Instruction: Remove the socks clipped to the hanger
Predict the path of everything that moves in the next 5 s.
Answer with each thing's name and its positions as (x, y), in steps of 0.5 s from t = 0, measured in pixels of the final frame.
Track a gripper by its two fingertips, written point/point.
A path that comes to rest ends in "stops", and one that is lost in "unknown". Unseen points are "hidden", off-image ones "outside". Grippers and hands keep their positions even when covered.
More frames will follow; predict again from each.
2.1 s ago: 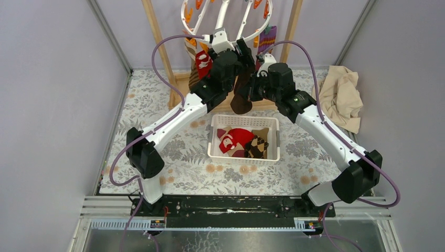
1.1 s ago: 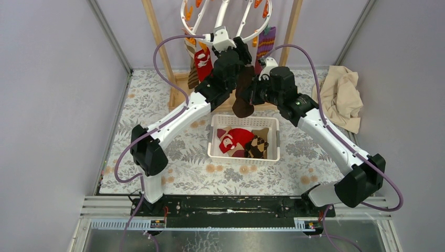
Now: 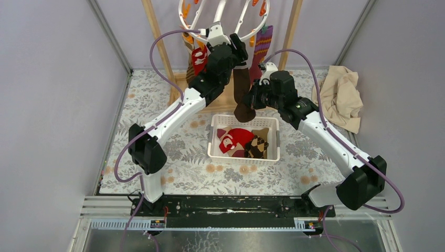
purple striped sock: (260, 54) (259, 54) (258, 54) (258, 54) (258, 54) (259, 54) (259, 56) (256, 59) (256, 62) (259, 67) (254, 70)
red Santa sock: (200, 66) (197, 67) (196, 66) (196, 66) (197, 65) (198, 65) (199, 66) (194, 62) (192, 59) (198, 60) (197, 62)
tan and brown striped sock: (191, 61) (189, 57) (188, 56) (188, 56) (189, 55) (189, 52) (189, 53) (188, 57) (186, 58) hidden hidden
robot's left gripper: (225, 46)/(239, 41) (223, 42)/(240, 35) (221, 44)/(240, 37) (220, 48)/(238, 41) (227, 44)/(234, 42) (226, 45)/(237, 41) (227, 45)/(239, 41) (226, 47)/(237, 44) (223, 43)/(237, 39) (222, 45)/(238, 42) (215, 44)/(232, 43)

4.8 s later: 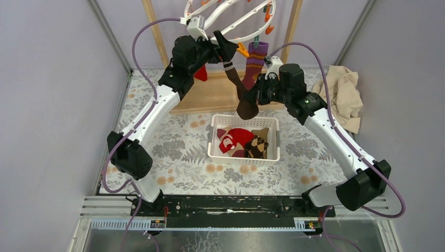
dark brown sock with white stripes: (243, 93) (243, 91) (240, 90) (226, 86) (219, 86) (214, 79) stops
purple striped sock: (254, 68) (254, 73) (250, 74) (245, 74) (246, 71) (243, 74) (241, 70) (241, 74) (244, 69) (240, 71) (245, 70)
red Santa sock: (197, 61) (197, 63) (191, 68) (187, 66) (187, 65) (189, 65) (185, 61) (186, 60) (181, 58) stops
white round clip hanger: (230, 13) (232, 13) (224, 14) (217, 15) stops
robot's left gripper: (217, 45)/(234, 43) (213, 51)/(230, 50) (213, 58)/(230, 58) (210, 64)/(226, 64) (210, 63)/(228, 63) (212, 58)/(229, 59) (218, 63)/(233, 64) (186, 87)/(206, 85) (169, 99)/(187, 92) (165, 99)/(178, 93) (165, 104)/(179, 98)
robot's right gripper: (245, 95)/(245, 95) (246, 95)/(246, 95) (244, 97)/(244, 97) (238, 100)/(249, 99) (237, 99)/(254, 98) (239, 96)/(256, 95) (241, 96)/(258, 94) (271, 86)/(290, 89) (276, 95)/(293, 99) (279, 100)/(293, 103) (278, 100)/(289, 103)

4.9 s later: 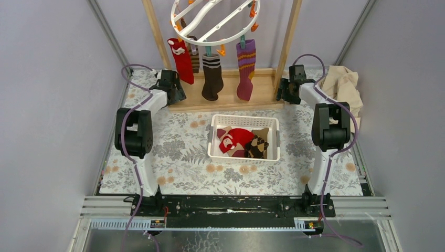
dark brown sock with white stripes: (212, 78) (211, 79) (217, 89) (225, 108) (221, 112) (223, 106) stops
purple striped sock: (245, 70) (241, 71) (250, 81) (257, 100) (259, 106) (256, 104) stops
red Santa sock: (181, 61) (183, 61) (188, 69) (195, 87) (199, 88) (186, 85) (188, 84) (190, 83) (192, 83) (191, 85) (194, 86)
tan and brown striped sock: (193, 54) (185, 54) (193, 60) (193, 74) (199, 71) (195, 68) (197, 70) stops
white round clip hanger: (216, 15) (216, 16) (222, 26) (231, 39) stops
wooden stand: (225, 52) (226, 53) (232, 59) (240, 71) stops
white plastic basket of socks: (244, 139) (244, 139) (244, 140) (249, 154) stops
robot's left gripper: (165, 104)/(179, 97) (167, 106)/(175, 103) (170, 114)/(177, 111) (174, 130)/(183, 127) (175, 118)/(193, 112) (178, 113)/(197, 109) (180, 111)/(200, 108) (183, 114)/(202, 111) (182, 114)/(201, 111) (184, 119)/(202, 116) (192, 126)/(209, 125)
robot's right gripper: (278, 100)/(290, 103) (279, 102)/(285, 104) (283, 115)/(289, 116) (291, 130)/(298, 132) (290, 111)/(305, 115) (274, 109)/(285, 109) (252, 116)/(260, 112) (245, 119)/(254, 115) (249, 126)/(260, 124) (245, 122)/(251, 121) (248, 118)/(249, 118)

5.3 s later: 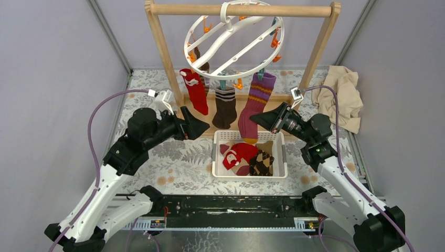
purple striped sock: (254, 107) (254, 108) (250, 109) (249, 112) (241, 116) (238, 118) stops
red Santa sock: (195, 90) (193, 88) (198, 92) (191, 87) stops
tan and brown striped sock: (202, 72) (193, 74) (197, 74) (196, 72) (204, 71) stops
robot's left gripper: (195, 125)/(211, 126) (223, 137)/(233, 141) (237, 137)/(247, 142) (244, 140)/(247, 141) (240, 138)/(241, 138) (234, 138)/(236, 139) (232, 134)/(234, 135) stops
robot's right gripper: (250, 116)/(251, 116) (251, 115)/(251, 115) (245, 120)/(245, 120) (245, 122)/(245, 122) (245, 127)/(245, 127) (251, 120)/(255, 116) (252, 107)/(266, 97) (249, 103)/(263, 93) (245, 90)/(257, 82) (246, 80)/(257, 73) (246, 77)/(254, 72)

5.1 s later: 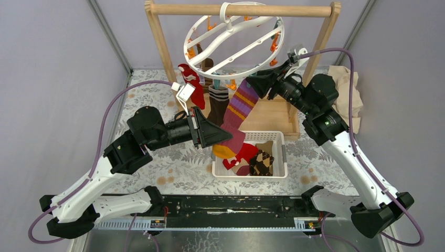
dark brown sock with white stripes: (218, 106) (233, 106) (250, 104) (255, 102) (251, 103) (241, 104) (247, 107) (246, 109) (245, 111) stops
purple striped sock: (236, 118) (240, 132) (244, 148) (242, 159) (237, 162) stops
red Santa sock: (193, 86) (197, 93) (204, 100) (209, 103) (212, 103) (213, 103) (206, 98) (205, 97) stops
tan and brown striped sock: (205, 71) (200, 82) (193, 94) (192, 94) (196, 93) (194, 91) (193, 88) (195, 90) (195, 92) (192, 94) (195, 91)
robot's left gripper: (233, 135)/(234, 136) (234, 137)/(235, 137) (251, 145)/(253, 145) (241, 155)/(252, 156) (223, 143)/(241, 145) (214, 141)/(233, 142) (213, 140)/(231, 142) (219, 137)/(236, 140) (230, 137)/(241, 139) (242, 138)/(242, 139) (245, 139)/(246, 139)
robot's right gripper: (247, 77)/(254, 72) (244, 79)/(257, 70) (255, 105)/(273, 97) (259, 119)/(276, 113) (251, 114)/(268, 110) (244, 117)/(259, 113) (237, 113)/(239, 113) (235, 118)/(235, 118) (235, 124)/(235, 124) (238, 130)/(236, 129) (240, 137)/(239, 136)

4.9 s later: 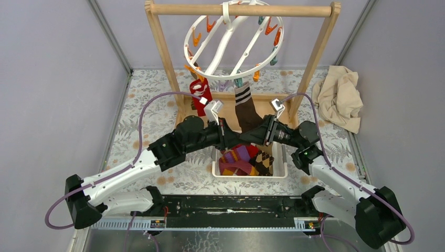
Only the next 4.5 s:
dark brown sock with white stripes: (246, 113) (244, 114) (242, 114) (239, 115) (240, 116) (243, 117) (246, 119) (248, 121) (250, 122) (253, 124)
robot's left gripper: (244, 140)/(245, 140) (245, 140)/(246, 140) (246, 139)/(247, 140) (248, 139)/(249, 140) (251, 140)/(252, 140) (255, 143)/(255, 143) (242, 133)/(256, 139) (232, 120)/(249, 127) (225, 102)/(243, 108) (230, 89)/(246, 94)
robot's right gripper: (240, 136)/(239, 134) (244, 136)/(244, 135) (248, 131)/(248, 132) (248, 133)/(248, 134) (248, 134)/(247, 135) (248, 133)/(248, 134) (253, 134)/(253, 134) (255, 136)/(255, 136) (257, 134)/(257, 134) (260, 135)/(260, 135)

